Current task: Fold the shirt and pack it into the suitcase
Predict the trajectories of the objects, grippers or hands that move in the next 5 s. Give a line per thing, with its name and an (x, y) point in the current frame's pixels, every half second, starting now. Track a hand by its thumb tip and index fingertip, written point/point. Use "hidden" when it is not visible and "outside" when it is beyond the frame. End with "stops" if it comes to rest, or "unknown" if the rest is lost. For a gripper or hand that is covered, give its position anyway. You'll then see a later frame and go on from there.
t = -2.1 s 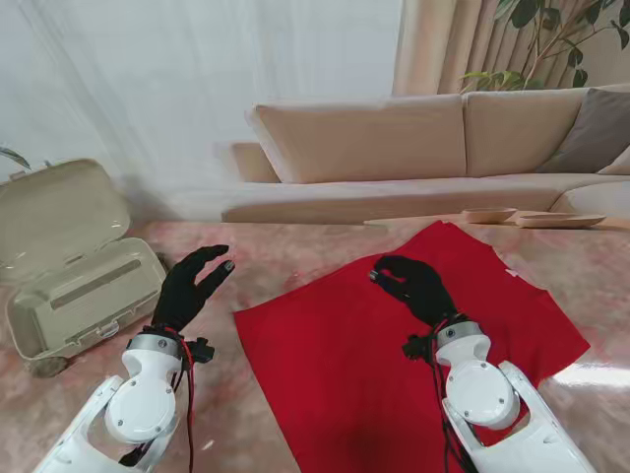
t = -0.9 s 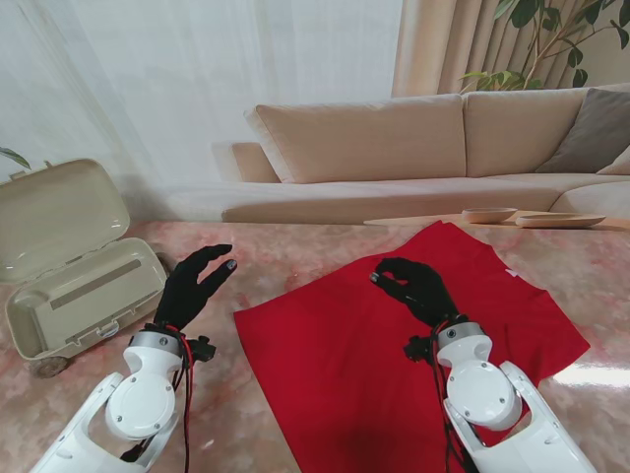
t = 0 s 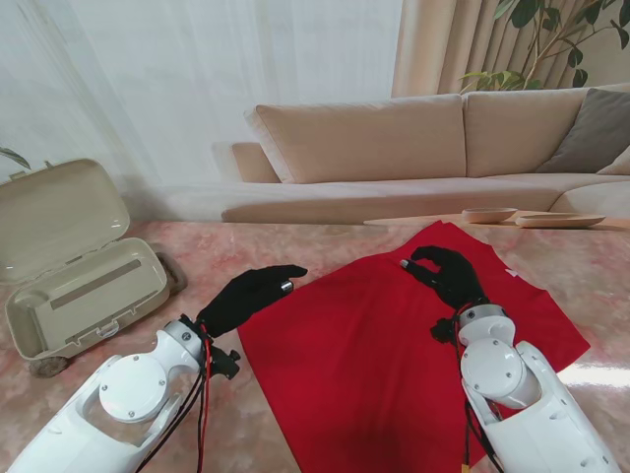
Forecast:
red shirt: (404, 357) (404, 357) (404, 357) (404, 357) (401, 354) (388, 345) stops
left hand: (290, 286)/(306, 271) (305, 318)/(323, 310) (307, 332)/(321, 327) (309, 347)/(319, 344) (304, 347)/(311, 344) (283, 333)/(286, 327) (269, 327)/(273, 322) (266, 328)/(271, 322) (268, 332)/(273, 325) (286, 349)/(292, 343) (288, 351)/(295, 347)
right hand: (403, 263)/(412, 256) (430, 259)/(444, 254) (439, 267)/(453, 263) (449, 274)/(463, 271) (455, 286)/(469, 282) (457, 293)/(471, 288) (458, 296)/(472, 292) (464, 294)/(478, 290) (471, 291)/(485, 286) (481, 289)/(496, 283) (484, 303)/(498, 298)

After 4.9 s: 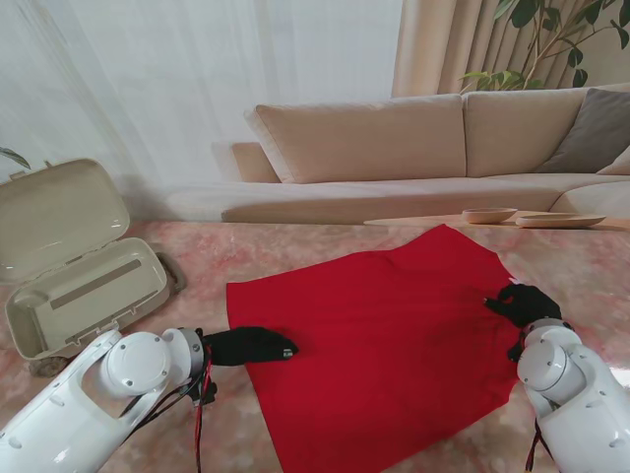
red shirt: (390, 344) (381, 342) (371, 339) (365, 338) (365, 338) (365, 338) (365, 338) (365, 338) (361, 339) (357, 342) (352, 344)
left hand: (290, 354)/(297, 350) (277, 339)/(282, 335) (264, 325)/(266, 320) (258, 312)/(259, 307) (267, 311)/(272, 304) (279, 346)/(289, 343) (287, 379)/(297, 376) (280, 391)/(287, 384) (261, 398)/(265, 386) (242, 404)/(247, 393) (231, 400)/(236, 387)
right hand: (484, 302)/(499, 297) (480, 311)/(494, 305) (476, 320)/(488, 314) (472, 327)/(484, 320) (469, 319)/(481, 313) (467, 303)/(479, 297) (468, 298)/(480, 292) (466, 303)/(478, 297) (466, 307)/(478, 301) (467, 318)/(478, 311) (471, 332)/(483, 325)

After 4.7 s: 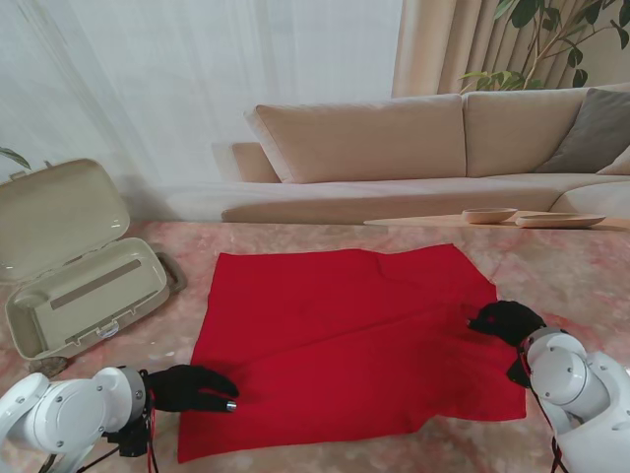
left hand: (234, 406)/(238, 394) (229, 396)/(234, 382) (225, 377)/(232, 362) (232, 339)/(238, 321) (247, 304)/(248, 278) (249, 292)/(251, 261) (246, 281)/(248, 249) (246, 278)/(249, 247) (248, 276)/(251, 246) (248, 278)/(252, 248) (247, 281)/(251, 252)
right hand: (468, 323)/(479, 316) (474, 339)/(486, 331) (474, 340)/(486, 332) (456, 318)/(468, 305) (435, 300)/(445, 278) (432, 292)/(442, 267) (425, 284)/(433, 258) (421, 281)/(430, 254) (418, 279)/(429, 252) stops

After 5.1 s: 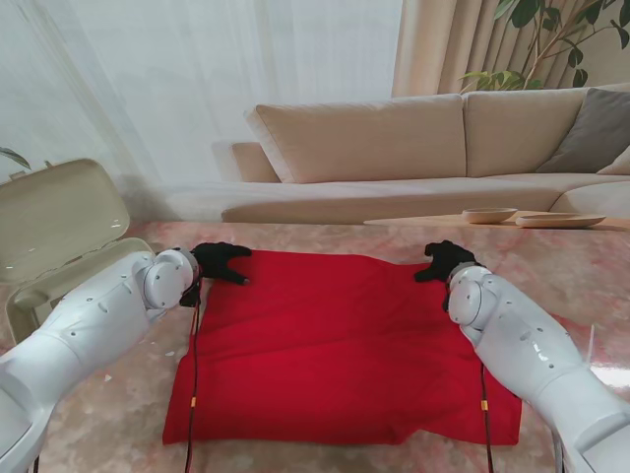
red shirt: (349, 347) (349, 347) (349, 347) (349, 347) (349, 347) (349, 348) (348, 349) (347, 349) (343, 345) (338, 334) (337, 327)
left hand: (247, 282)/(251, 252) (249, 276)/(253, 247) (253, 277)/(258, 249) (256, 278)/(262, 250) (255, 274)/(260, 248) (246, 283)/(256, 261) (240, 285)/(251, 269) (236, 282)/(248, 267) (233, 265)/(244, 249) (228, 245)/(237, 228) (219, 238)/(227, 222)
right hand: (414, 277)/(426, 252) (412, 277)/(425, 252) (413, 277)/(425, 253) (413, 278)/(425, 253) (415, 274)/(426, 250) (419, 280)/(425, 259) (423, 283)/(422, 266) (427, 283)/(422, 267) (422, 269)/(418, 253) (418, 249)/(415, 233) (426, 243)/(424, 227)

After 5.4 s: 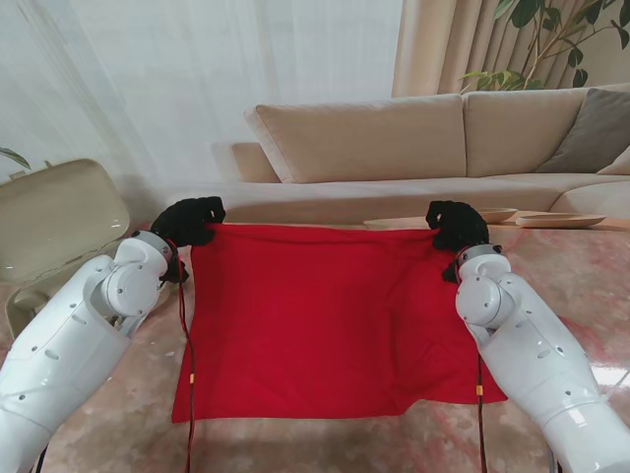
red shirt: (337, 322) (339, 331) (342, 344) (343, 355) (345, 359) (346, 359) (347, 361) (346, 364) (345, 367) stops
left hand: (212, 236)/(219, 221) (209, 263)/(217, 248) (207, 294)/(214, 279) (206, 324)/(213, 309) (205, 351)/(212, 336) (203, 375)/(210, 360) (199, 393)/(205, 377) (191, 398)/(196, 380) (181, 400)/(185, 379) (174, 398)/(176, 376) (175, 389)/(177, 367)
right hand: (435, 241)/(432, 226) (453, 258)/(448, 239) (461, 285)/(457, 266) (467, 314)/(463, 294) (472, 337)/(467, 318) (476, 359)/(470, 340) (480, 379)/(475, 361) (482, 380)/(482, 363) (485, 379)/(489, 360) (486, 376)/(495, 357) (486, 359)/(500, 346)

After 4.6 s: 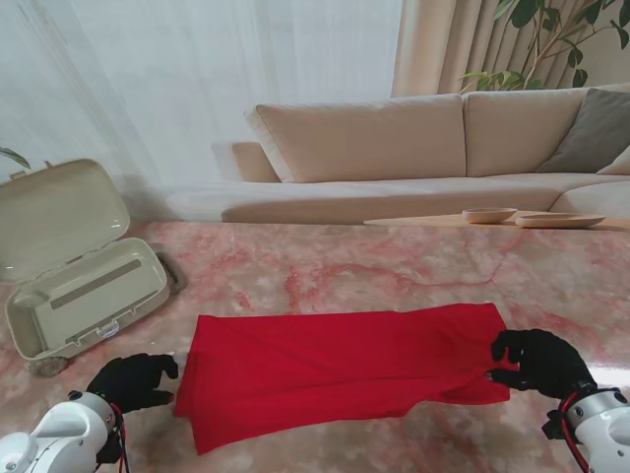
left hand: (172, 397)/(174, 375) (176, 386)/(178, 365) (184, 384)/(185, 361) (195, 373)/(194, 354) (199, 369)/(197, 350) (202, 367)/(200, 349) (205, 367)/(203, 350) (208, 369)/(205, 352) (205, 370)/(202, 353) (211, 376)/(210, 359) (232, 379)/(231, 363)
right hand: (486, 374)/(496, 357) (485, 355)/(502, 342) (484, 356)/(513, 335) (483, 367)/(517, 349) (479, 373)/(514, 354) (474, 377)/(506, 355) (471, 378)/(492, 354) (474, 372)/(483, 352) (475, 362)/(485, 345) (481, 358)/(488, 339) (487, 343)/(493, 322)

